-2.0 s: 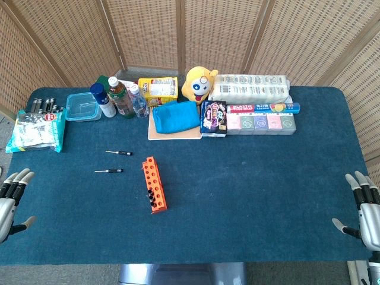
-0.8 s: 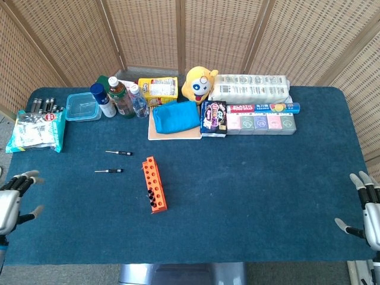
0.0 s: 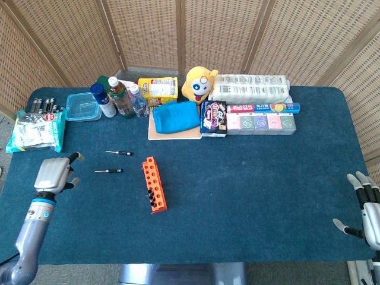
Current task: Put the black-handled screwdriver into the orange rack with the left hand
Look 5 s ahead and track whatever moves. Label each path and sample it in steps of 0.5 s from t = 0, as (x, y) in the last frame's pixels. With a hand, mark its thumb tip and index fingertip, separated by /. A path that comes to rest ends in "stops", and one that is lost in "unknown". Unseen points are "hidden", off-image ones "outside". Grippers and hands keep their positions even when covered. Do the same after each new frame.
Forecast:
left robot hand: (78, 179)/(84, 160) (97, 181)/(103, 166) (105, 177)/(111, 164) (111, 175)/(117, 163) (115, 175)/(120, 164) (118, 175)/(121, 165) (119, 174)/(122, 166) (119, 174)/(121, 167) stops

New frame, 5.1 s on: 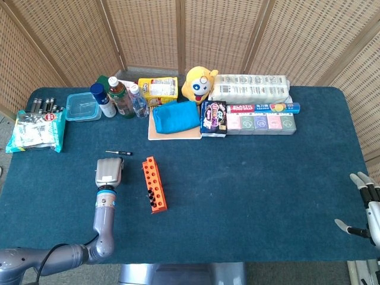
black-handled screwdriver: hidden hidden hidden (110, 166) (105, 164) (117, 167) (133, 176) (142, 183) (145, 186) stops
left robot hand: (119, 173)/(122, 169) (119, 172)/(121, 170) (118, 170)/(120, 168) (108, 166)/(111, 164) (102, 164)/(107, 161) (113, 168)/(118, 165) (128, 175)/(133, 173) (138, 182)/(142, 181) (140, 184)/(145, 183) stops

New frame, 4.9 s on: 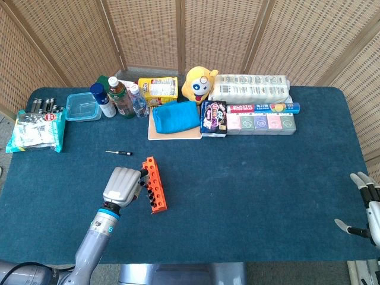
left robot hand: (142, 185)/(146, 183) (142, 186)/(147, 183) (143, 185)/(148, 182) (144, 186)/(148, 183) (145, 188)/(149, 185) (145, 187)/(153, 178) (145, 185)/(153, 173) (144, 183)/(153, 168) (146, 183)/(154, 167) stops

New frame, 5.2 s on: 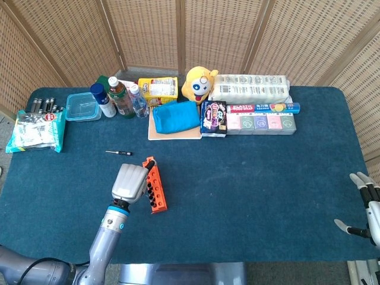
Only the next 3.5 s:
left robot hand: (147, 183)/(156, 166) (151, 185)/(160, 169) (150, 184)/(159, 168) (151, 185)/(160, 169) (151, 184)/(160, 168) (144, 182)/(153, 164) (119, 182)/(127, 155) (94, 188)/(101, 147)

